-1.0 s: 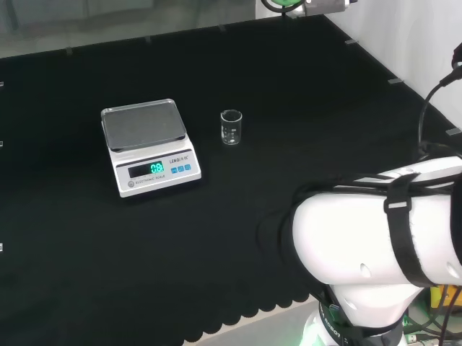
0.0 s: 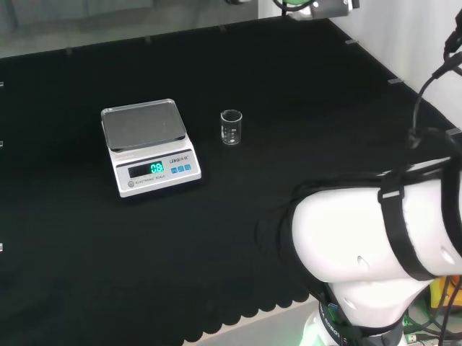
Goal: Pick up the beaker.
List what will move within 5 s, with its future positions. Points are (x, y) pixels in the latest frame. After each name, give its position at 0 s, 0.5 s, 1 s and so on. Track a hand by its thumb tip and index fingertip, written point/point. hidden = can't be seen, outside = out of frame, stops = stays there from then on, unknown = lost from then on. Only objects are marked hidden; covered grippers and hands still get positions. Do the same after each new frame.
white and black robot hand: outside (247, 19)/(269, 0) (252, 45)/(265, 10) (228, 66)/(243, 35) (212, 82)/(227, 53) (212, 96)/(226, 68) (216, 107)/(232, 81) (216, 114)/(233, 91) (215, 123)/(231, 100) (216, 129)/(230, 106) (219, 132)/(231, 112)

